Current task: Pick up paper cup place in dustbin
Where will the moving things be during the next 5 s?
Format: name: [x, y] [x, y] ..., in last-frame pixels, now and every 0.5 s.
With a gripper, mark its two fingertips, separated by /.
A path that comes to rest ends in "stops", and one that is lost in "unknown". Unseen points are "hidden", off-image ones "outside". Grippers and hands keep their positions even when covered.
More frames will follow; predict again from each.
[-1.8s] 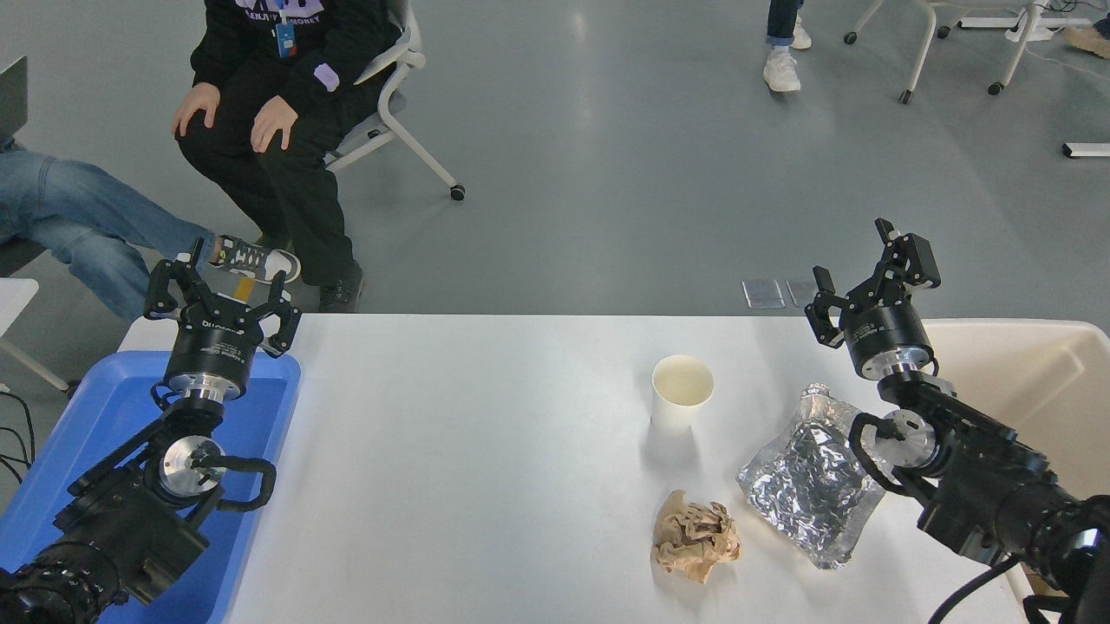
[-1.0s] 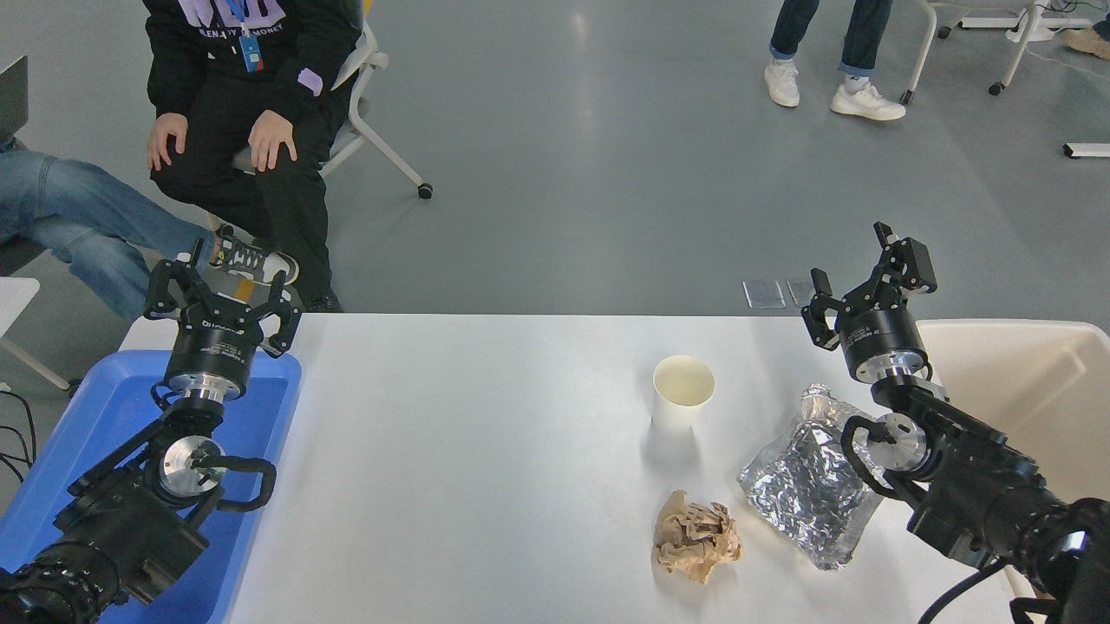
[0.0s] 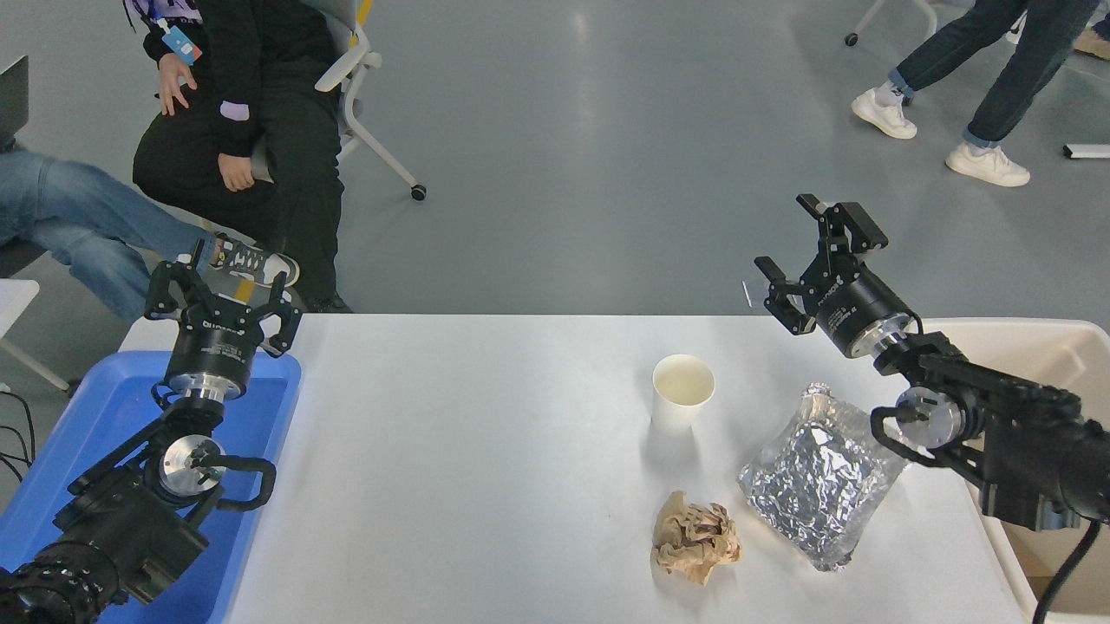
robot's right gripper: [803, 205]/[761, 262] [745, 204]/[753, 266] [699, 254]/[748, 300] [702, 302]/[786, 303] [692, 318]/[779, 309] [664, 316]/[742, 310] [659, 318]/[726, 318] [681, 357]/[741, 360] [689, 376]/[736, 379] [705, 388]/[716, 389] [705, 392]/[705, 392]

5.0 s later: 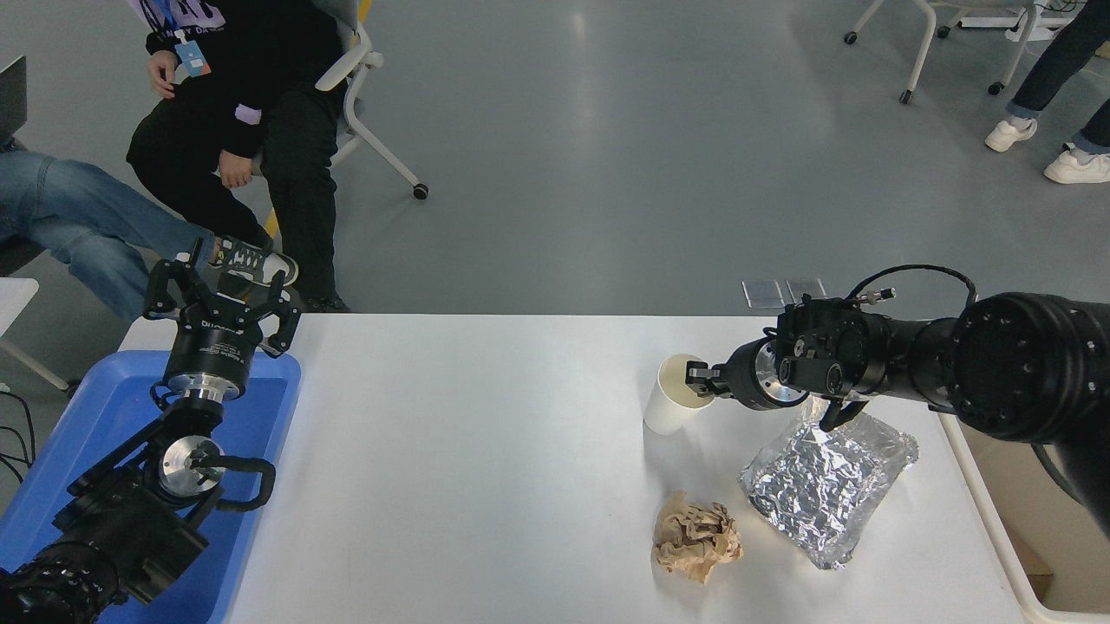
white paper cup: [676, 393] [652, 385] [671, 307] [706, 234] [858, 227] [974, 304] [1069, 374] [1075, 420] [1053, 478] hidden hidden
robot's right gripper: [705, 392]/[705, 392] [680, 378]/[680, 378] [701, 301]/[701, 301] [739, 223]/[739, 223] [887, 224]/[887, 224] [1061, 320]/[1061, 320] outside outside outside [1084, 398]/outside [960, 340]/[1028, 385]

